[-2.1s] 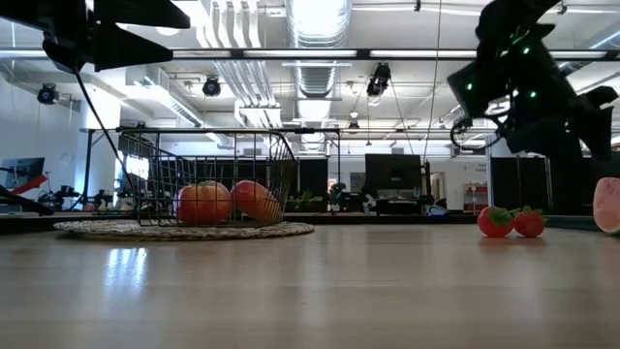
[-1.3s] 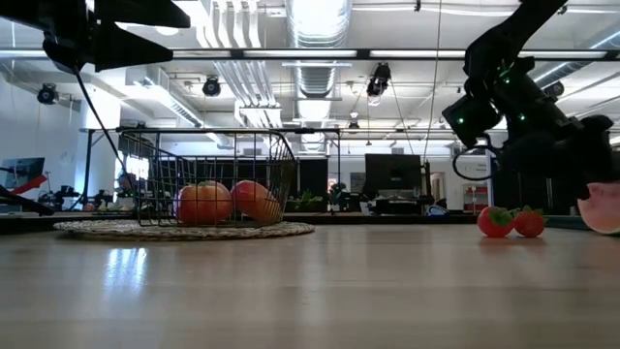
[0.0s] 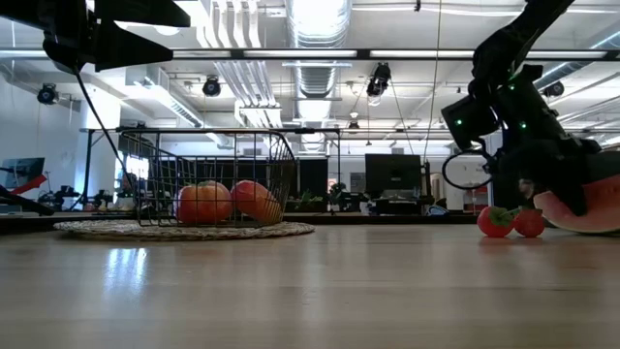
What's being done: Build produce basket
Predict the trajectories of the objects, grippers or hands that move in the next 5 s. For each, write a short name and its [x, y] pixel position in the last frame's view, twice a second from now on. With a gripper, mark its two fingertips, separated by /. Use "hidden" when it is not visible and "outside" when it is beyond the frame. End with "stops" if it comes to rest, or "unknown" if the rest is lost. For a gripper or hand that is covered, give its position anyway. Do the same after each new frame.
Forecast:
watermelon slice: [583, 205] [456, 158] [328, 112] [268, 123] [254, 172] [244, 196] stops
black wire basket: [208, 178] [208, 178] [208, 178] [212, 179] [219, 179] stops
robot's left gripper: [171, 51]/[188, 20] [171, 51]/[188, 20] [171, 51]/[188, 19] [164, 38]/outside [161, 36]/outside [161, 37]/outside [160, 36]/outside [158, 35]/outside [158, 35]/outside [174, 48]/[190, 13] [222, 37]/[241, 1]
robot's right gripper: [568, 226]/[575, 224] [456, 183]/[460, 184] [311, 72]/[313, 75] [242, 110]/[241, 108] [246, 176]/[241, 174] [249, 182]/[238, 175] [267, 133]/[259, 125] [311, 65]/[309, 67] [362, 108]/[360, 109] [388, 137]/[385, 139] [356, 178]/[354, 179]

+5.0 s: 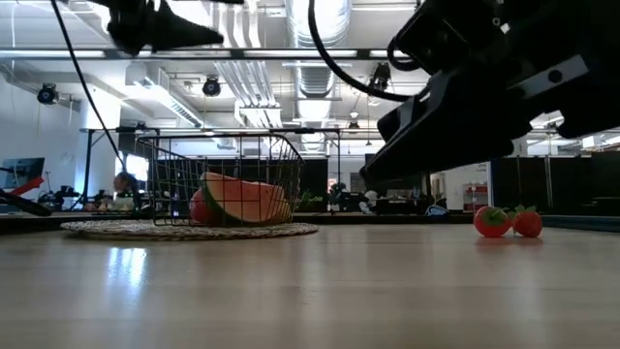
robot's left gripper: [222, 37]/[241, 1] [194, 40]/outside outside outside outside outside outside outside outside outside outside
robot's right gripper: [356, 178]/[354, 179] [312, 170]/[311, 172] [321, 145]/[319, 146] [322, 145]/[320, 146] [323, 145]/[320, 146] [324, 145]/[322, 146] [325, 145]/[322, 147] [324, 146]/[322, 147] [325, 146]/[322, 147] [325, 146]/[322, 147] [326, 153]/[323, 154]

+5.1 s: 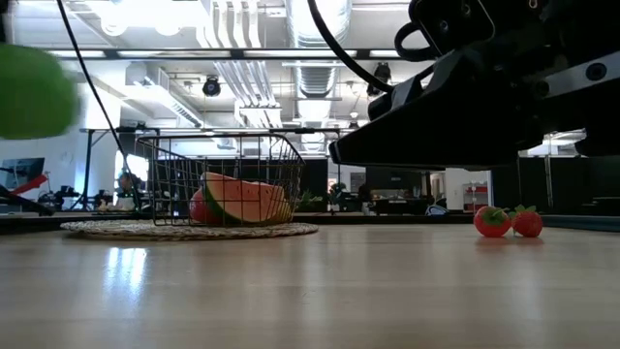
green apple: [25, 92] [205, 101] [183, 159] [192, 181] [193, 188] [194, 195] [195, 201] stops
robot's left gripper: outside [201, 75]/[201, 75] [182, 133]/[182, 133] [185, 159]/[185, 159] [192, 168]/[194, 168] [194, 124]/[203, 120] [247, 54]/[251, 40] [299, 50]/[301, 26] [320, 88]/[325, 70] stops
robot's right gripper: [327, 157]/[324, 158] [331, 164]/[328, 165] [339, 165]/[335, 166] [340, 166]/[337, 167] [341, 170]/[338, 170] [361, 203]/[359, 202] [541, 102]/[536, 105] outside outside outside outside

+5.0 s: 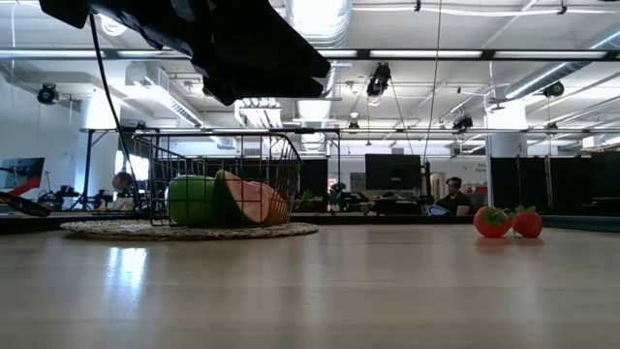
watermelon slice: [242, 198] [242, 198] [242, 198] [242, 198] [242, 197] [242, 197] [248, 193] [252, 189] [248, 186] [242, 187] [241, 187]
green apple: hidden hidden hidden [360, 31] [312, 90] [264, 149] [261, 173] [265, 187] [265, 198] stops
robot's left gripper: [318, 89]/[324, 72] [318, 89]/[324, 72] [266, 121]/[268, 108] [191, 210]/[193, 206] [195, 206]/[199, 202] [189, 184]/[189, 175] [180, 135]/[176, 121] [181, 134]/[178, 121] [181, 134]/[178, 121] [177, 133]/[173, 120] [162, 125]/[156, 110]
robot's right gripper: outside outside outside outside [263, 104]/[263, 104] [258, 140]/[258, 140] [258, 154]/[258, 154] [262, 171]/[262, 171] [261, 171]/[261, 170] [269, 117]/[269, 118] [343, 97]/[342, 97]

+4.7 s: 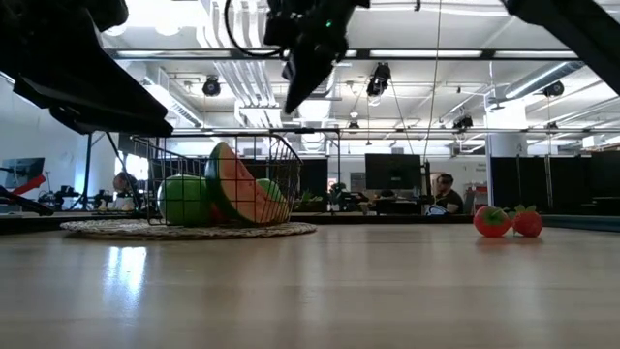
red-yellow pomegranate: hidden hidden hidden hidden hidden hidden hidden [2, 204] [12, 131] [201, 54] [215, 125]
robot's left gripper: [169, 128]/[164, 114] [167, 119]/[164, 106] [183, 123]/[188, 111] [86, 136]/[85, 110] outside outside outside outside outside [167, 31]/[167, 31] [195, 99]/[195, 99]
robot's right gripper: [290, 112]/[289, 113] [387, 90]/[387, 90] [499, 64]/[499, 64] [495, 74]/[495, 74] [468, 141]/[468, 141] [445, 142]/[445, 142] stops

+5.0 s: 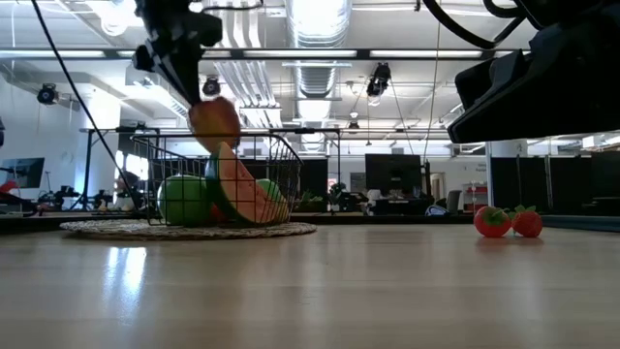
watermelon slice: [241, 187] [247, 186] [253, 185] [259, 184] [263, 184] [275, 184] [275, 184] [267, 184] [258, 183] stops
red-yellow pomegranate: [215, 125] [220, 139] [224, 154] [229, 168] [235, 177] [243, 183] [243, 183] [240, 189] [236, 195] stops
robot's left gripper: [195, 99]/[195, 99] [202, 137]/[202, 137] [212, 148]/[212, 148] [215, 144]/[216, 144] [222, 156]/[222, 156] [236, 152]/[238, 150] [244, 135]/[250, 133] [250, 159]/[250, 159] [246, 159]/[246, 159] [252, 112]/[252, 111] [296, 61]/[296, 61]
robot's right gripper: [445, 144]/[445, 144] [445, 144]/[445, 144] [445, 144]/[445, 144] [445, 145]/[445, 145] [446, 146]/[446, 146] [446, 146]/[446, 146] [446, 146]/[446, 146] [446, 146]/[446, 146] [446, 146]/[446, 146] [430, 158]/[430, 158] [520, 152]/[520, 152]

